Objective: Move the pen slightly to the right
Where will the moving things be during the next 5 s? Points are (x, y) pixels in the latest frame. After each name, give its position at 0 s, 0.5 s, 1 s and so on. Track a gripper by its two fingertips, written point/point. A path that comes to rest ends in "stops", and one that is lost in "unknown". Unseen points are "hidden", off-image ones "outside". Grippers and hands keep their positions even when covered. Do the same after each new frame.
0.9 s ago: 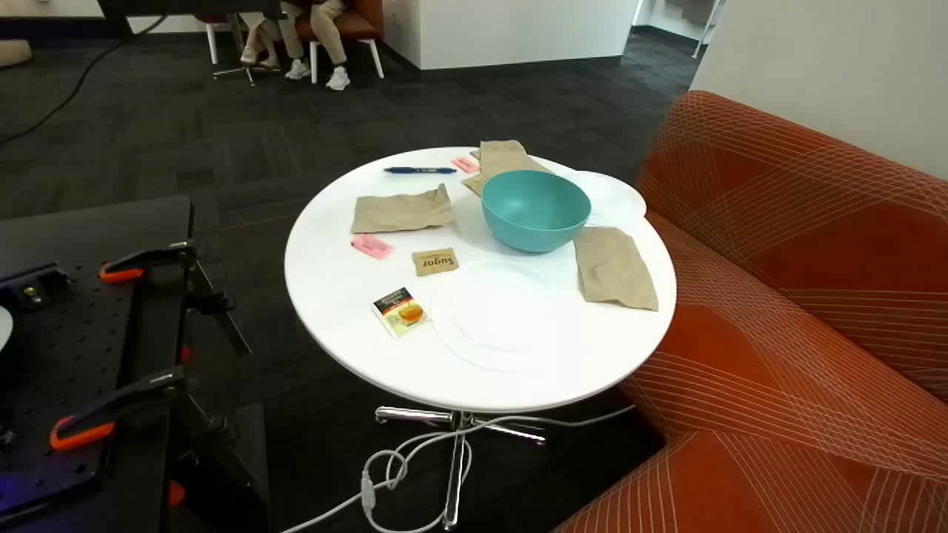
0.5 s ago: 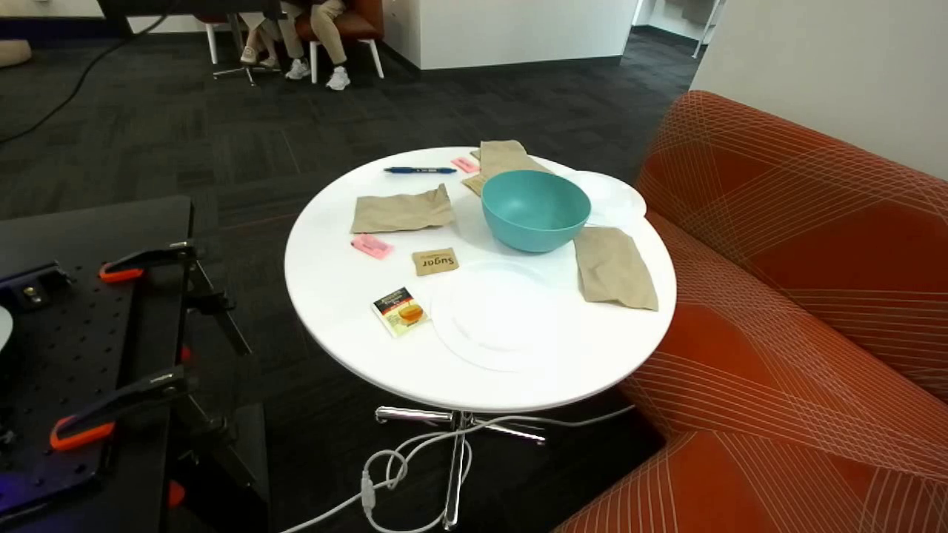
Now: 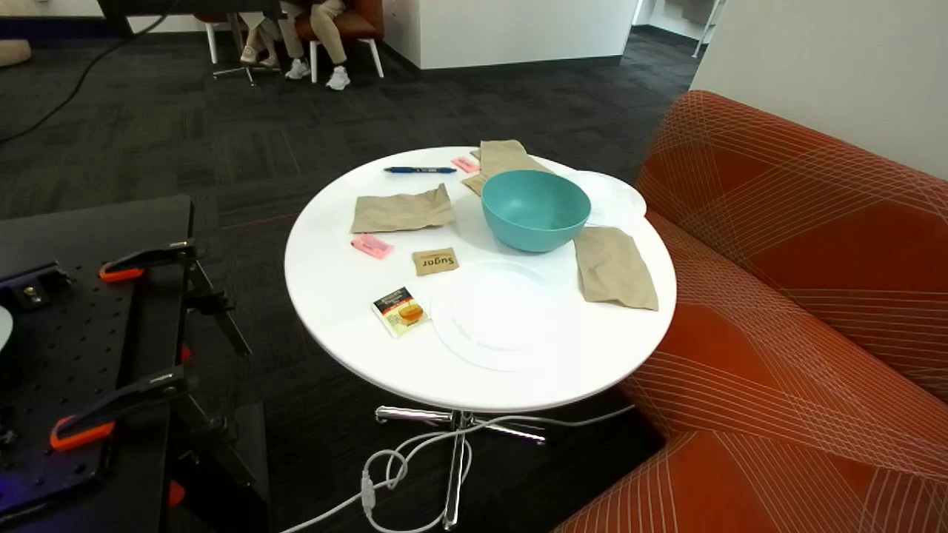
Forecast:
gripper: outside outside (388, 16)/outside (373, 70)/(364, 48) (381, 101)/(374, 80) (410, 131)/(405, 110) (428, 150)/(424, 129) (439, 164)/(435, 143) (439, 174)/(435, 154) (436, 176)/(433, 166) (435, 172)/(434, 168)

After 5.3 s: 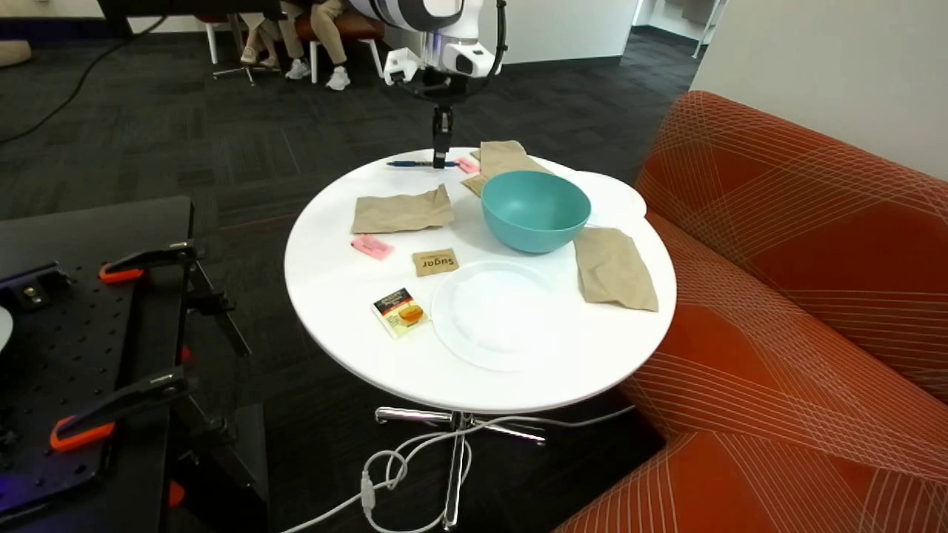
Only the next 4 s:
blue pen: (424, 164) (416, 134) (413, 120) (417, 118) (416, 125) (406, 149) (399, 164) (397, 174) (398, 188)
gripper: (439, 166)/(438, 163) (434, 133)/(435, 130) (427, 126)/(428, 123) (432, 124)/(435, 121) (426, 131)/(432, 129) (406, 161)/(413, 159) (393, 178)/(401, 176) (393, 181)/(414, 177) (383, 173)/(431, 162)

